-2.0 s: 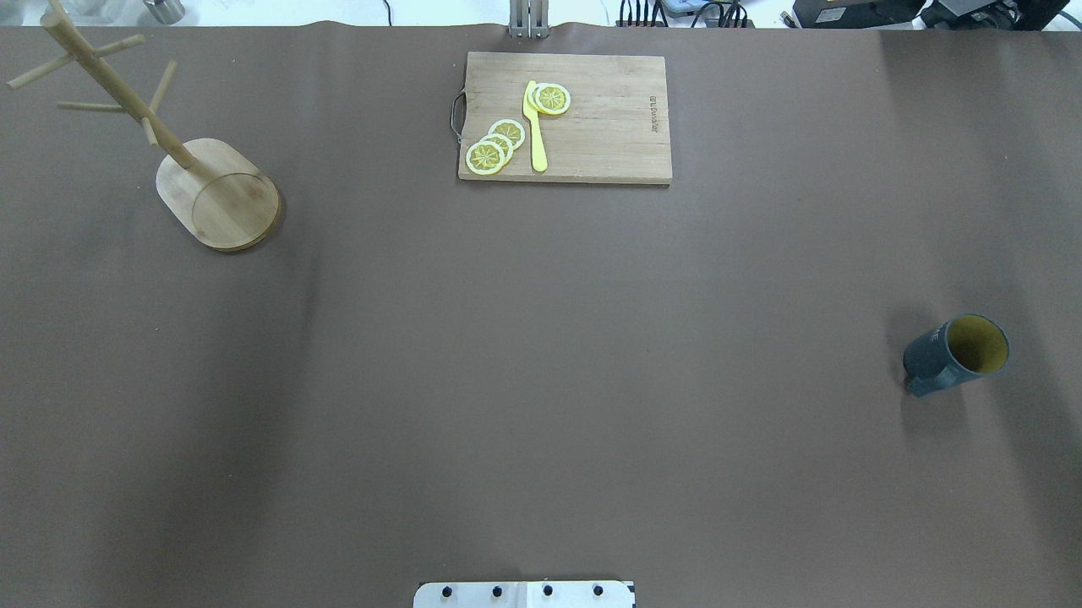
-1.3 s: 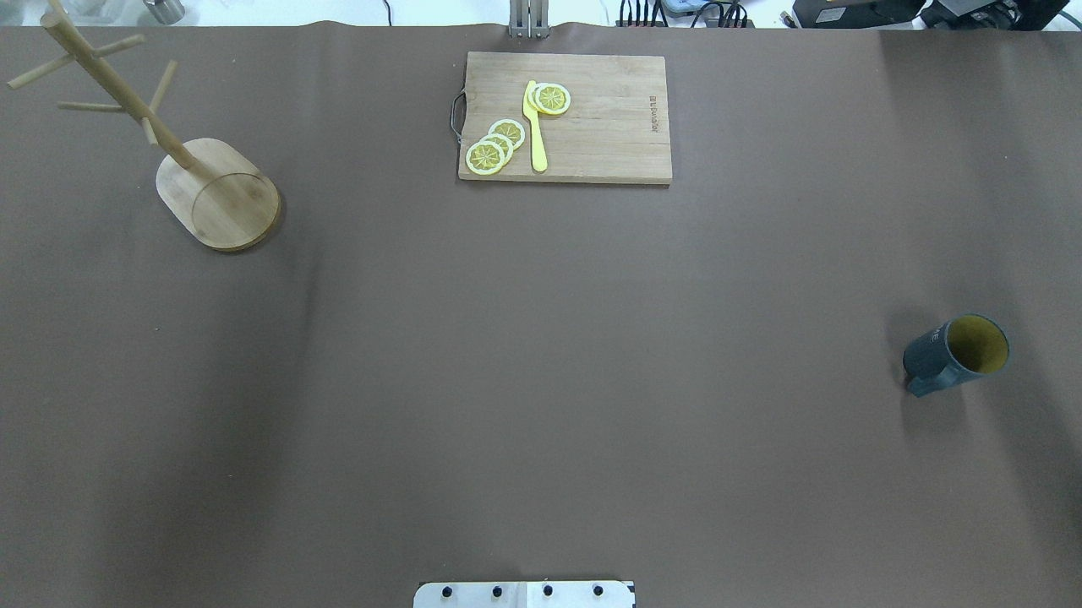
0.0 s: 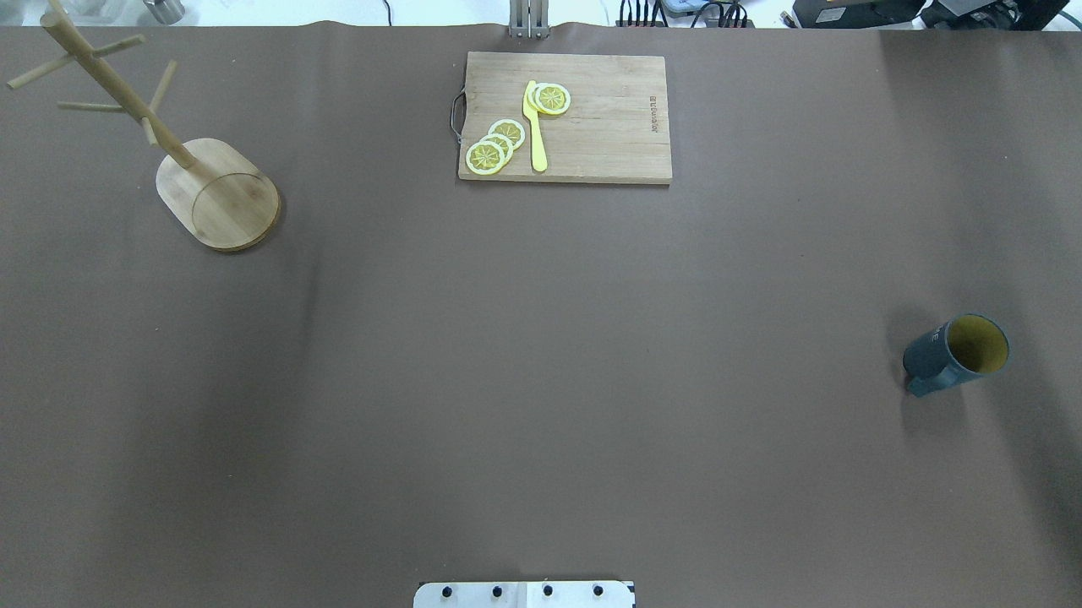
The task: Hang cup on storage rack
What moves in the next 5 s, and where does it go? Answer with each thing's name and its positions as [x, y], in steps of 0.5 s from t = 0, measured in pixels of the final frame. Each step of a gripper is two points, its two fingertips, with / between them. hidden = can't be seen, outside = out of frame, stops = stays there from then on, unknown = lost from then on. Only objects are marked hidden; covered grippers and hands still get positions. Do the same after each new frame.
blue mug with yellow interior: [955, 353] [955, 353] [955, 353] [955, 353] [948, 345] [925, 319] [903, 293] [867, 265] [780, 235] [674, 247] [596, 277]
robot's right gripper: outside outside [1018, 312]/[1072, 287] [987, 340]/[1040, 312] [976, 349]/[1022, 323] [984, 334]/[989, 331] [960, 305]/[963, 304] [910, 258]/[913, 258] [817, 241]/[820, 243] [710, 257]/[714, 259] [625, 296]/[628, 298]

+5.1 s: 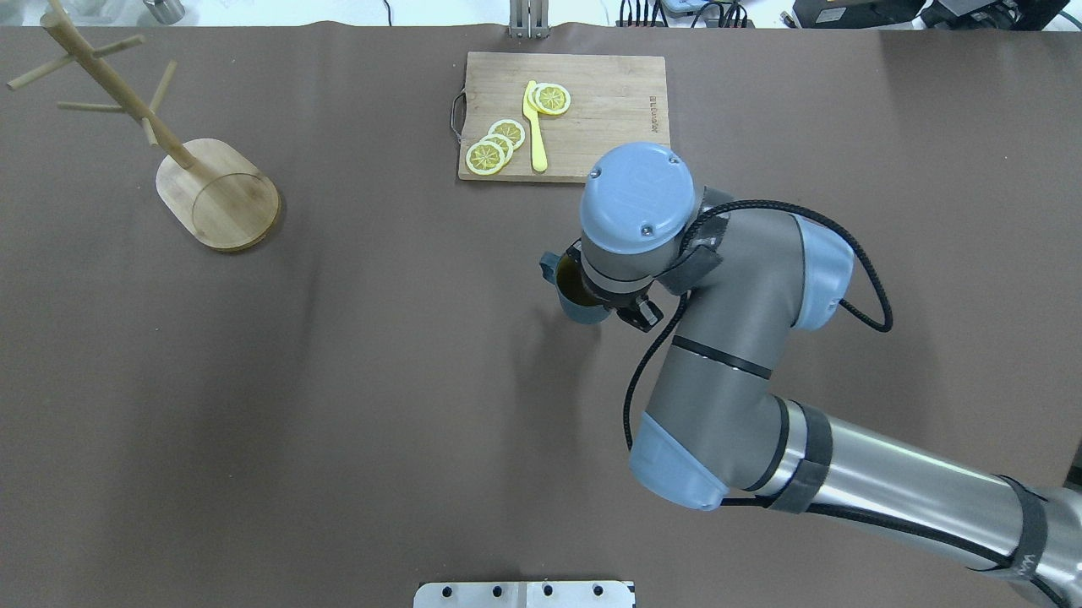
blue mug with yellow interior: [580, 284] [526, 300] [522, 317] stops
robot's left gripper: outside outside outside outside outside outside outside [17, 180]/[58, 206] [159, 206]/[201, 237] [312, 238]/[354, 270] [391, 263]/[431, 296]
robot's right gripper: [606, 302]/[609, 304] [541, 317]/[543, 319] [533, 331]/[538, 337] [525, 298]/[561, 335] [617, 228]/[681, 265] [788, 180]/[861, 194] [1003, 187]/[1080, 184] outside outside outside outside

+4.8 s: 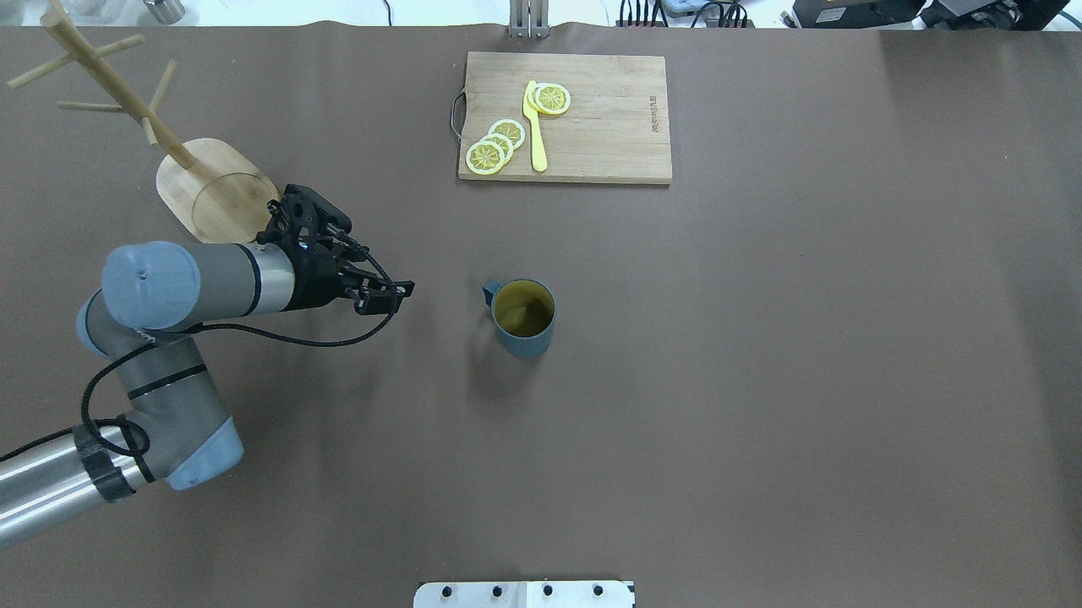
blue mug with yellow interior: [522, 317] [522, 317] [522, 317] [523, 317] [526, 318] [528, 319] [532, 321] [537, 325] [541, 329] stops
robot's left gripper: [367, 255]/[408, 287] [414, 276]/[452, 308] [438, 280]/[473, 310] [452, 288]/[486, 317] [468, 290]/[498, 317] [480, 292]/[500, 310] [486, 292]/[504, 308] [491, 296]/[509, 313] [495, 305]/[511, 320] [502, 311]/[514, 323] [509, 315]/[512, 318]

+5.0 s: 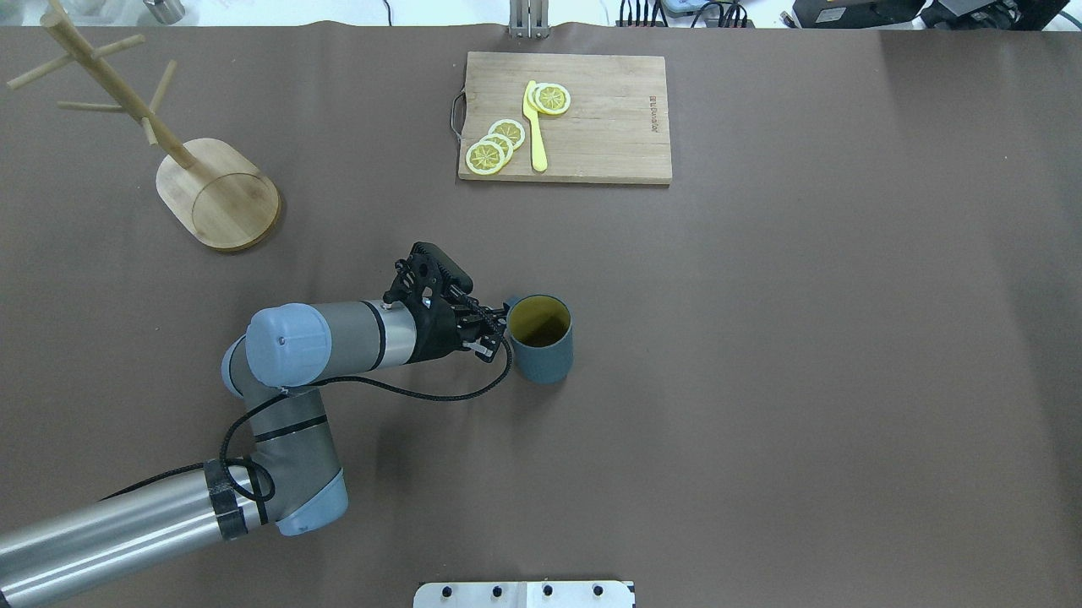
blue mug with yellow interior: [539, 338] [536, 311] [508, 263] [481, 208] [454, 145] [382, 63] [299, 15] [250, 14] [211, 25] [178, 36] [168, 42]
robot's left gripper: [509, 315]/[512, 319] [507, 298]/[509, 299] [468, 262]/[470, 262] [457, 229]/[459, 229] [443, 184]/[444, 183] [397, 121]/[397, 119] [328, 49]/[327, 46] [271, 42]/[269, 39] [237, 67]/[235, 64] [221, 84]/[219, 82] [212, 89]/[210, 86]

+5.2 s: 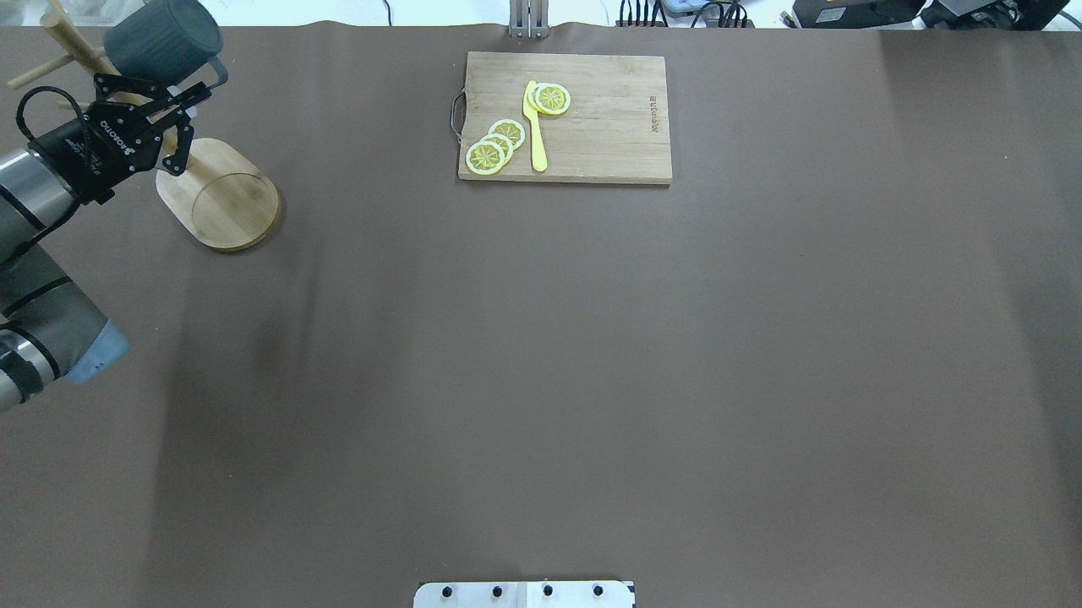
blue mug with yellow interior: [164, 44] [156, 51] [152, 53] [150, 55] stops
robot's left gripper: [209, 91]/[206, 89] [199, 100]/[197, 97] [196, 103]/[194, 100] [194, 104]/[192, 102] [192, 105]/[190, 103] [188, 108]/[186, 106] [190, 112]/[183, 103] [202, 141]/[153, 84] [197, 141]/[142, 78] [190, 132]/[128, 62] [190, 146]/[129, 75]

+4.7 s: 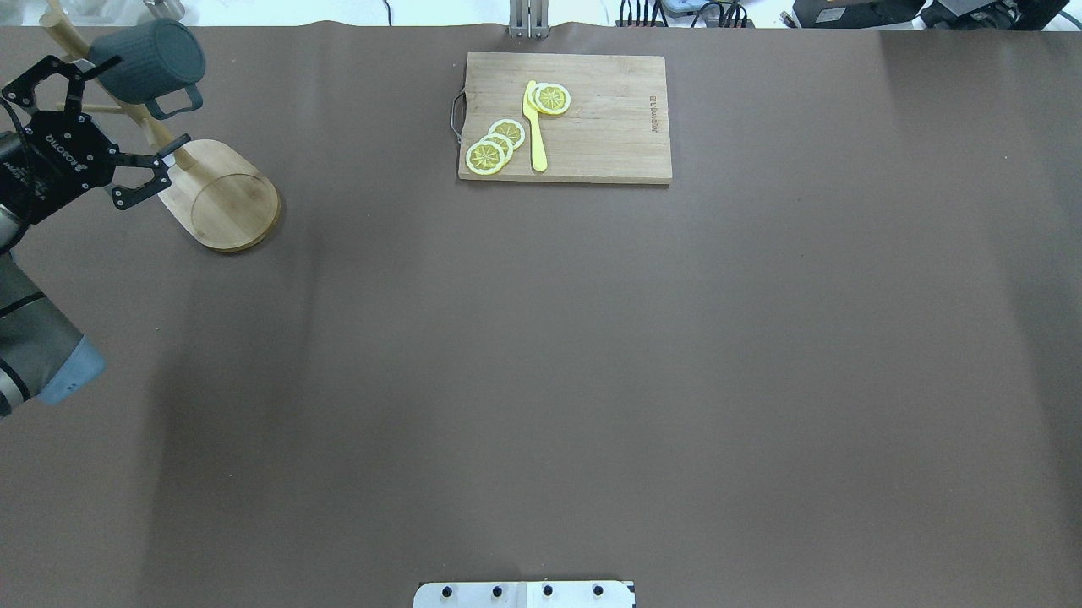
robot's left gripper: [188, 132]/[125, 61] [199, 165]/[145, 100] [184, 217]/[153, 173] [144, 227]/[143, 218] [108, 229]/[136, 251] [67, 211]/[114, 248] outside/[50, 209] outside outside outside outside

